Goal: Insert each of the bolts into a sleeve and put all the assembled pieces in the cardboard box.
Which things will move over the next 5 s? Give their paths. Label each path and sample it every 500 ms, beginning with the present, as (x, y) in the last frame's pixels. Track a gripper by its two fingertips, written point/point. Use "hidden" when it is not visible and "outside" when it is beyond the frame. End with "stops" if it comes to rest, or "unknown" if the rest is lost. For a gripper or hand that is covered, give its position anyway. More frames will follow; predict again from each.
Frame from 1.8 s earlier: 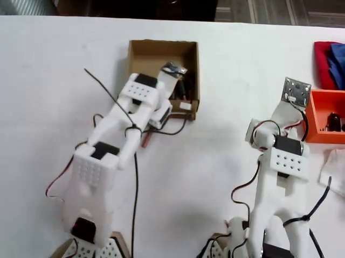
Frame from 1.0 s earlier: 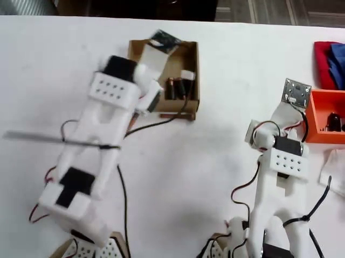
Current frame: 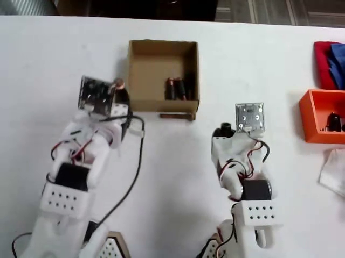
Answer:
copper bolt: (119, 86) (117, 78) (171, 39) (182, 43) (189, 56) (193, 57) (197, 61) (201, 70) (199, 79) (198, 88) hidden
black sleeve: (226, 128) (210, 110) (197, 104) (197, 95) (197, 93) (197, 93) (197, 93) hidden hidden (197, 96) hidden
left gripper: (113, 85)/(122, 88) (112, 80)/(123, 81) (164, 41)/(177, 44) (175, 46)/(188, 49) (181, 58)/(193, 63) (185, 58)/(197, 63) (189, 61)/(201, 67) (190, 66)/(203, 73) (181, 66)/(199, 73) (173, 65)/(194, 73) (143, 85)/(163, 92)
right gripper: (220, 130)/(232, 131) (204, 112)/(216, 110) (190, 105)/(203, 104) (192, 96)/(203, 94) (192, 95)/(203, 92) (192, 95)/(203, 92) (192, 95)/(204, 92) (193, 96)/(205, 93) (192, 97)/(204, 94) (191, 98)/(203, 95) (185, 95)/(197, 92)

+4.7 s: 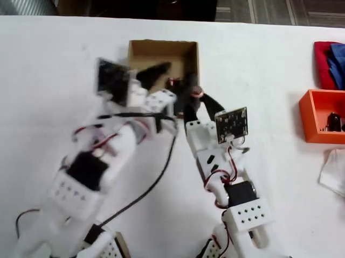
copper bolt: (197, 92) hidden hidden hidden hidden hidden hidden hidden hidden (161, 89) (161, 89)
black sleeve: (197, 96) hidden hidden hidden hidden hidden hidden hidden hidden (161, 88) (161, 88)
left gripper: (169, 64)/(192, 74) (125, 99)/(144, 104) (81, 133)/(96, 135) (55, 153)/(67, 153) (55, 153)/(67, 153) (55, 153)/(67, 153) (55, 153)/(67, 153) (50, 156)/(61, 155) (41, 162)/(52, 159) (32, 167)/(43, 162) (28, 169)/(39, 163)
right gripper: (190, 98)/(203, 95) (182, 92)/(193, 89) (173, 86)/(183, 84) (166, 85)/(175, 82) (161, 89)/(170, 87) (158, 90)/(167, 88) (156, 90)/(167, 88) (149, 95)/(161, 93) (137, 104)/(151, 102) (125, 112)/(141, 110) (121, 116)/(136, 115)

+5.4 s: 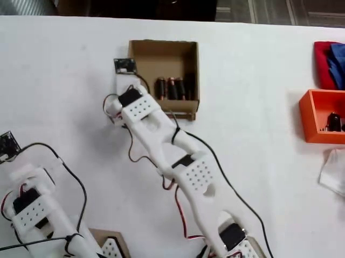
black sleeve: (127, 119) (127, 121) (142, 132) hidden (178, 170) (182, 169) (201, 161) (273, 120) (286, 125) stops
left gripper: (28, 169)/(39, 163) (28, 169)/(39, 163) (28, 169)/(39, 163) (28, 168)/(39, 163) (29, 168)/(40, 163) (30, 167)/(41, 161) (47, 159)/(58, 157) (128, 128)/(135, 141) (165, 113)/(172, 128) (175, 111)/(178, 132) (176, 111)/(179, 128)
right gripper: (122, 117)/(135, 117) (122, 118)/(132, 118) (136, 130)/(146, 127) (167, 156)/(176, 152) (172, 167)/(181, 162) (176, 169)/(185, 164) (195, 160)/(204, 157) (267, 120)/(278, 123) (280, 124)/(291, 128) stops

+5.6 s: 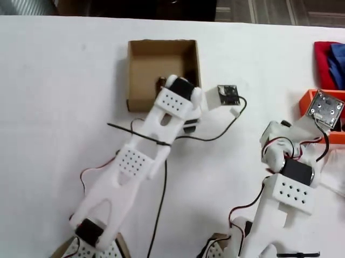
black sleeve: (286, 125) (286, 125) (286, 125) (286, 125) (286, 125) (286, 125) (286, 125) (285, 126) (273, 126) (236, 112) (206, 93)
left gripper: (178, 110)/(181, 124) (179, 110)/(181, 123) (179, 110)/(181, 121) (179, 109)/(180, 119) (179, 109)/(180, 118) (181, 113)/(182, 121) (184, 119)/(186, 126) (173, 100)/(177, 107) (150, 93)/(156, 99) (132, 88)/(141, 93) (133, 73)/(143, 77)
right gripper: (280, 124)/(291, 128) (280, 124)/(291, 128) (280, 124)/(291, 128) (280, 124)/(291, 128) (280, 124)/(291, 128) (280, 124)/(291, 128) (280, 124)/(291, 128) (279, 125)/(289, 129) (267, 125)/(278, 129) (230, 112)/(242, 113) (200, 94)/(211, 92)

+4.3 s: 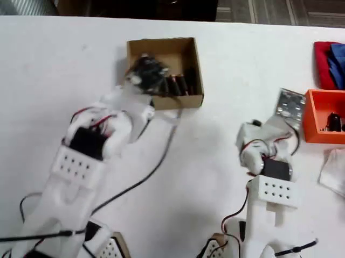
black sleeve: (257, 124) (206, 93) (205, 93) hidden (186, 89) (188, 93) (188, 94) hidden hidden hidden hidden
copper bolt: hidden hidden (138, 64) (180, 54) (178, 57) (180, 61) (183, 62) (185, 63) (187, 62) (187, 66) (187, 72)
left gripper: (132, 94)/(140, 99) (133, 78)/(142, 84) (134, 64)/(145, 68) (172, 54)/(184, 60) (170, 56)/(182, 62) (173, 61)/(184, 67) (175, 62)/(187, 68) (178, 63)/(189, 69) (180, 62)/(191, 68) (180, 66)/(191, 72) (180, 72)/(190, 77)
right gripper: (251, 124)/(262, 126) (200, 94)/(211, 92) (199, 94)/(211, 92) (177, 88)/(188, 84) (180, 91)/(191, 87) (182, 95)/(194, 91) stops

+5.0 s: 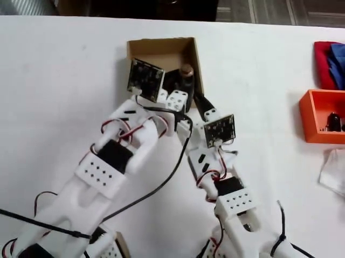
copper bolt: (187, 72) (184, 80) (187, 83) (188, 87) (189, 90) hidden hidden hidden hidden hidden hidden
left gripper: (180, 72)/(190, 77) (177, 80)/(188, 85) (176, 81)/(205, 95) (148, 67)/(166, 82) (118, 66)/(128, 80) (85, 117)/(95, 124) (58, 158)/(68, 159) stops
right gripper: (183, 96)/(194, 93) (182, 97)/(193, 93) (183, 96)/(194, 92) (183, 97)/(195, 93) (180, 96)/(192, 93) (166, 89)/(176, 86) (154, 84)/(164, 82) (152, 87)/(162, 85) (151, 90)/(161, 89) stops

